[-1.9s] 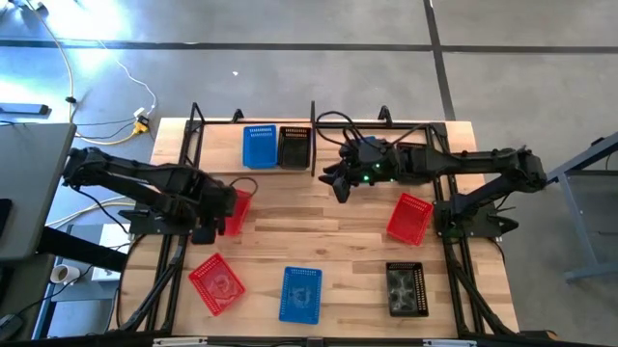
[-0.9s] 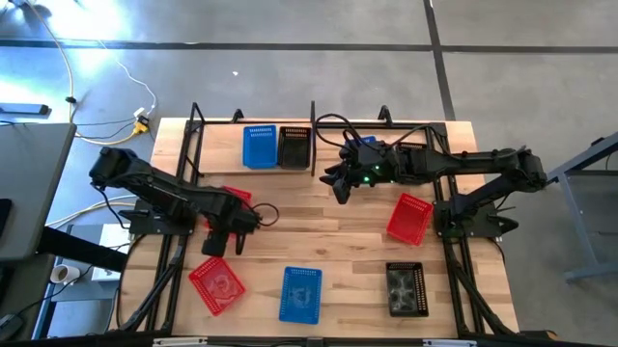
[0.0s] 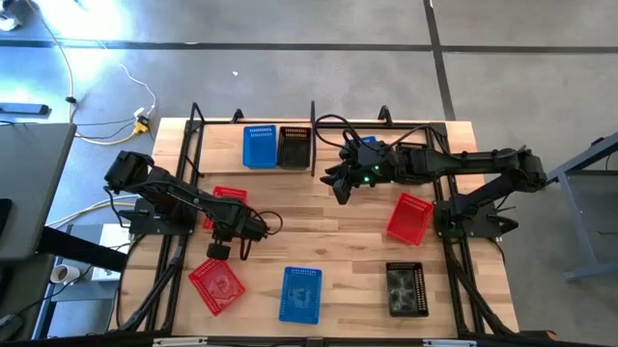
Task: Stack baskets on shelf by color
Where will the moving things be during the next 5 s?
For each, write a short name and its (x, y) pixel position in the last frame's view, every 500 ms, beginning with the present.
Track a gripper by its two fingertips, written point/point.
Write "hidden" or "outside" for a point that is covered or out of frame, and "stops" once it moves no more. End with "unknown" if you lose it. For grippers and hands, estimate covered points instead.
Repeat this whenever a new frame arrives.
red plastic basket: (225, 209) (223, 209) (222, 208) (222, 179) (221, 155) (221, 147) stops
robot's left gripper: (222, 233)/(222, 234) (222, 230)/(222, 230) (215, 224)/(215, 224) (215, 199)/(215, 199) (213, 173)/(213, 173) (218, 165)/(218, 165) (222, 165)/(222, 166) (225, 165)/(225, 166) (224, 164)/(224, 165) stops
robot's right gripper: (321, 179)/(325, 173) (321, 179)/(325, 173) (321, 179)/(325, 173) (321, 179)/(325, 173) (321, 173)/(326, 167) (323, 161)/(328, 156) (332, 146)/(337, 141) (342, 138)/(346, 131) (349, 135)/(353, 128) stops

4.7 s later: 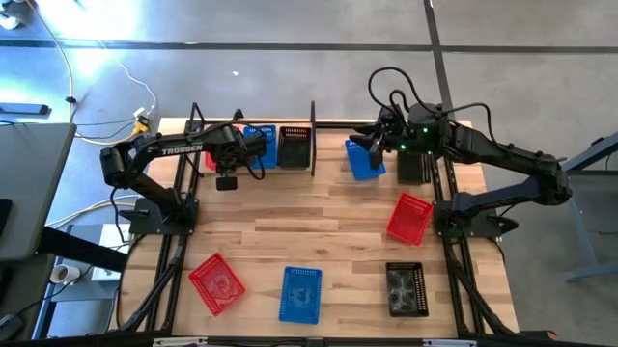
robot's left gripper: (224, 163)/(224, 165) (219, 160)/(219, 164) (214, 160)/(215, 164) (215, 170)/(216, 174) (221, 179)/(222, 183) (242, 192)/(243, 196) stops
robot's right gripper: (349, 136)/(353, 129) (349, 136)/(353, 129) (349, 136)/(353, 129) (350, 137)/(354, 131) (360, 154)/(365, 148) (367, 167)/(369, 159) (374, 174)/(375, 165) (376, 149)/(381, 144) (375, 152)/(382, 149) (378, 156)/(379, 156) (372, 157)/(372, 157)

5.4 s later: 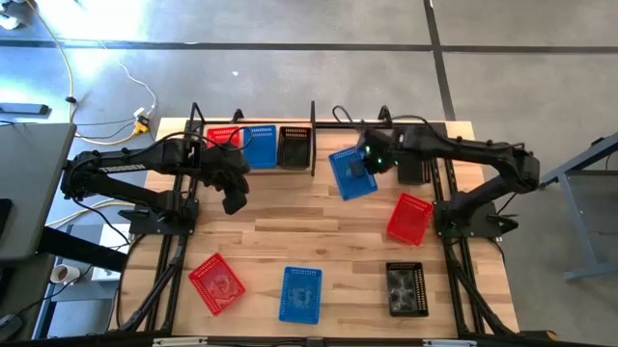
blue plastic basket: (352, 173) (339, 196) (305, 197) (295, 176) (303, 167) (294, 178) (288, 184) (287, 182) (286, 180) (282, 174) (272, 162)
robot's left gripper: (247, 188)/(248, 192) (251, 192)/(252, 197) (253, 198)/(254, 207) (258, 210)/(256, 220) (258, 209)/(256, 218) (260, 206)/(258, 216) (274, 204)/(274, 214) (282, 202)/(281, 212) (281, 199)/(281, 205) (279, 204)/(279, 204) (271, 196)/(271, 197)
robot's right gripper: (365, 169)/(365, 169) (351, 191)/(351, 191) (318, 192)/(318, 192) (308, 173)/(308, 173) (318, 164)/(318, 164) (304, 183)/(304, 183) (303, 180)/(303, 180) (301, 177)/(301, 177) (299, 179)/(299, 179) (297, 181)/(300, 181) (300, 174)/(306, 172)

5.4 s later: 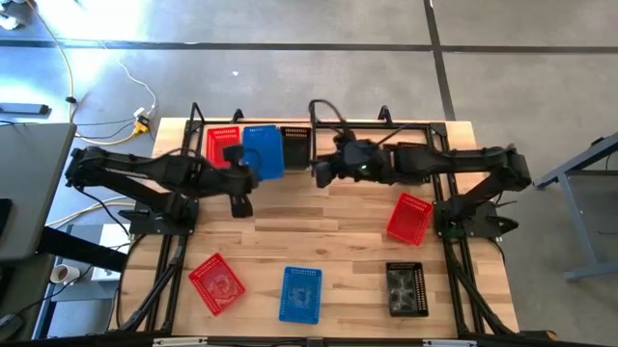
blue plastic basket: (264, 152) (256, 144) (256, 143) (259, 143) stops
robot's left gripper: (261, 178)/(261, 178) (255, 162)/(255, 162) (254, 161)/(254, 161) (257, 160)/(257, 160) (258, 163)/(258, 163) (255, 158)/(255, 163) (254, 153)/(255, 161) (253, 162)/(254, 171) (254, 177)/(255, 186) (255, 184)/(255, 193) (256, 188)/(255, 198)
robot's right gripper: (310, 160)/(316, 157) (336, 128)/(342, 124) (354, 115)/(359, 111) (357, 111)/(363, 107) (357, 111)/(363, 107) (357, 111)/(363, 107) (356, 117)/(361, 113) (370, 160)/(377, 157) (384, 194)/(391, 194) (401, 222)/(409, 223) (415, 232)/(423, 234)

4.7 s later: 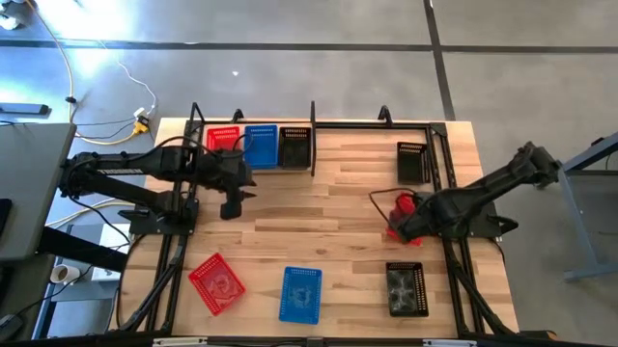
red plastic basket: (409, 219) (409, 219) (406, 219) (398, 219) (389, 219) (362, 212) (336, 206) (315, 201) (295, 197) (290, 191) (287, 190)
robot's left gripper: (255, 186)/(255, 195) (256, 189)/(255, 198) (256, 189)/(255, 198) (256, 189)/(255, 198) (256, 189)/(256, 198) (256, 191)/(256, 200) (255, 197)/(255, 206) (254, 207)/(253, 216) (267, 218)/(265, 228) (281, 220)/(280, 230) (286, 211)/(285, 221)
robot's right gripper: (408, 229)/(417, 230) (416, 232)/(425, 234) (419, 232)/(428, 234) (420, 232)/(421, 232) (402, 228)/(402, 228) (379, 219)/(379, 219) (348, 211)/(348, 211) (325, 203)/(325, 203) (307, 202)/(307, 202) (307, 196)/(307, 196) (303, 195)/(303, 195)

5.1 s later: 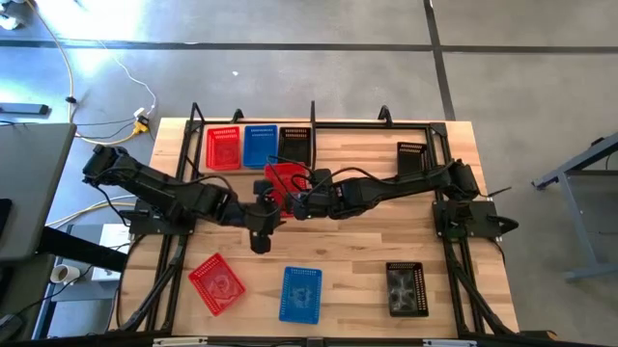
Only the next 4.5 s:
red plastic basket: (287, 190) (283, 188) (282, 187) (283, 183) (259, 164) (228, 141) (227, 142) (227, 142) stops
robot's left gripper: (286, 211)/(286, 220) (284, 212)/(283, 216) (283, 212)/(283, 212) (276, 206)/(276, 206) (258, 187)/(258, 188) (231, 165)/(231, 165) (230, 164)/(230, 164) (227, 161)/(227, 161) (219, 160)/(219, 160) (222, 157)/(222, 157)
robot's right gripper: (303, 196)/(303, 196) (298, 195)/(298, 195) (297, 194)/(299, 194) (295, 189)/(303, 186) (305, 167)/(313, 162) (315, 154)/(322, 148) (328, 147)/(334, 141) (332, 148)/(338, 140) (333, 139)/(339, 133) (330, 137)/(337, 131)

